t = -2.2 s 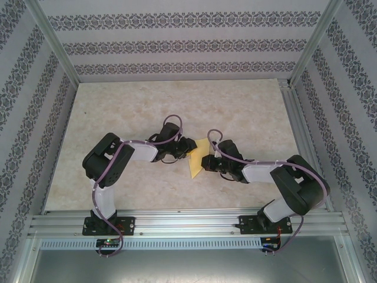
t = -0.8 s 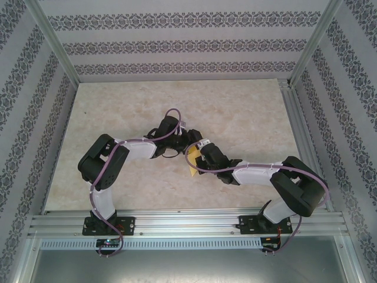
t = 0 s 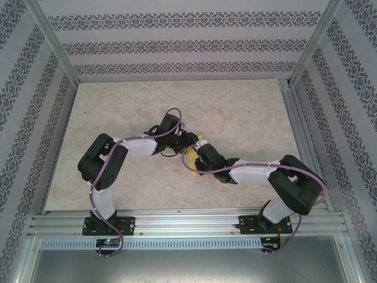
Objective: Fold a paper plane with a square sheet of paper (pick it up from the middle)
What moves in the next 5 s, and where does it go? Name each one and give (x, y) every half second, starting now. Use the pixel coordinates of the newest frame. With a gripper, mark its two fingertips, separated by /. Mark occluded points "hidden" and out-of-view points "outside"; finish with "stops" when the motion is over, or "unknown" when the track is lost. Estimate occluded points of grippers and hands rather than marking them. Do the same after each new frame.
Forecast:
yellow folded paper: (196, 153) (193, 152) (190, 151) (190, 151) stops
robot's left gripper: (195, 148)/(199, 143) (193, 147)/(193, 146) (189, 142)/(189, 142) (188, 144)/(188, 143) (188, 144)/(189, 143) (186, 146)/(191, 141) (184, 144)/(192, 134) (187, 152)/(194, 143) (190, 155)/(195, 149) (190, 157)/(194, 153) (192, 154)/(192, 154)
robot's right gripper: (198, 160)/(199, 160) (196, 161)/(201, 158) (206, 155)/(212, 156) (196, 162)/(201, 163) (196, 161)/(199, 161) (195, 163)/(195, 163) (194, 164)/(194, 164) (195, 164)/(195, 164) stops

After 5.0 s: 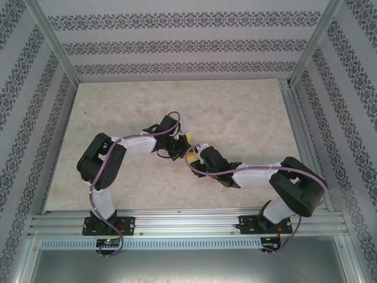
yellow folded paper: (187, 151) (187, 151) (186, 150) (186, 150) (184, 150) (183, 151) (182, 152) stops
robot's left gripper: (192, 154)/(192, 154) (190, 151)/(190, 151) (192, 149)/(192, 148) (191, 149)/(191, 149) (189, 149)/(189, 149) (188, 149)/(188, 149) (186, 150)/(186, 150) (184, 150)/(184, 150) stops
robot's right gripper: (192, 165)/(197, 163) (196, 161)/(200, 161) (191, 160)/(195, 161) (194, 161)/(194, 161) (194, 163)/(196, 163) (194, 164)/(197, 162) (194, 153)/(196, 153) (193, 158)/(195, 159) (192, 162)/(195, 160) stops

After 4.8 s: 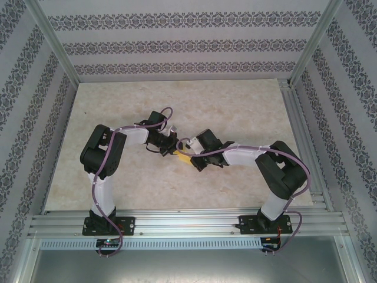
robot's left gripper: (184, 151)/(184, 151) (182, 153)/(182, 152) (179, 155)/(180, 155) (180, 154)/(180, 154) (179, 155)/(179, 155) stops
robot's right gripper: (193, 162)/(193, 162) (192, 156)/(194, 155) (186, 157)/(186, 157) (186, 161)/(186, 161) (186, 165)/(186, 165) (186, 166)/(186, 166) (185, 169)/(185, 169) (186, 168)/(186, 168) (186, 167)/(186, 167) (186, 165)/(186, 165) (186, 169)/(186, 169)

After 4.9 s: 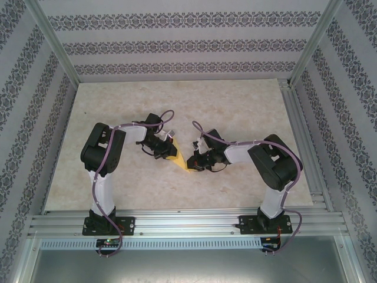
robot's left gripper: (177, 158)/(177, 158) (177, 157)/(177, 157) (177, 157)/(177, 157) (176, 157)/(176, 156) (176, 157)/(176, 156) (175, 156)/(176, 156) (167, 147)/(171, 145) (173, 144)/(173, 143) (183, 153)/(183, 153) (179, 153)/(179, 152) (178, 152)/(178, 152)
robot's right gripper: (186, 169)/(186, 169) (187, 168)/(187, 168) (186, 170)/(186, 170) (186, 170)/(186, 170) (182, 161)/(182, 161) (182, 167)/(182, 167) stops

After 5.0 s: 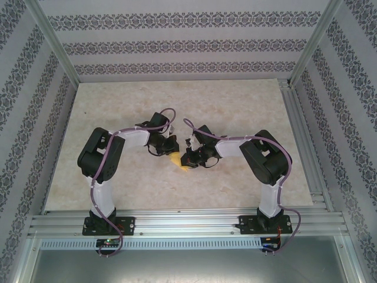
yellow folded paper: (174, 153) (173, 152) (173, 151) (174, 152) (174, 152) (175, 152) (175, 152) (182, 145) (190, 136) (203, 125) (206, 131)
robot's left gripper: (178, 152)/(178, 152) (173, 146)/(174, 145) (166, 131)/(168, 130) (160, 118)/(163, 116) (150, 139)/(153, 137) (131, 145)/(134, 142) (128, 145)/(131, 141) (128, 144)/(131, 141) (129, 144)/(132, 141) (132, 146)/(137, 140) (152, 154)/(158, 150)
robot's right gripper: (181, 167)/(181, 167) (181, 167)/(181, 167) (181, 167)/(181, 167) (186, 158)/(187, 158) (177, 159)/(180, 159) (170, 162)/(179, 157) (176, 162)/(182, 157) (181, 161)/(185, 158) (187, 156)/(187, 156) (205, 137)/(205, 137) (209, 141)/(209, 141)

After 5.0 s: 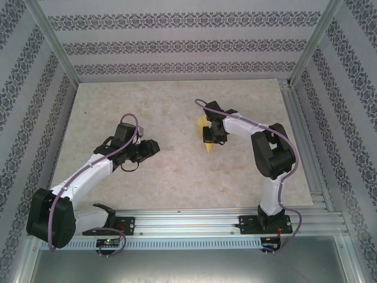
robot's left gripper: (152, 154)/(159, 150) (149, 153)/(156, 149) (149, 152)/(156, 147) (148, 152)/(156, 147) (148, 153)/(155, 148) (148, 153)/(155, 149) (148, 153)/(155, 148) (148, 152)/(155, 148) (136, 140)/(147, 136) (108, 141)/(130, 138) (114, 132)/(134, 133)
robot's right gripper: (209, 141)/(209, 141) (207, 136)/(213, 136) (205, 135)/(215, 135) (204, 141)/(213, 141) (201, 141)/(208, 142) (205, 138)/(206, 138) (205, 141)/(207, 141) (203, 134)/(211, 133) (233, 114)/(255, 117) (257, 140)/(277, 145) (247, 125)/(268, 127)

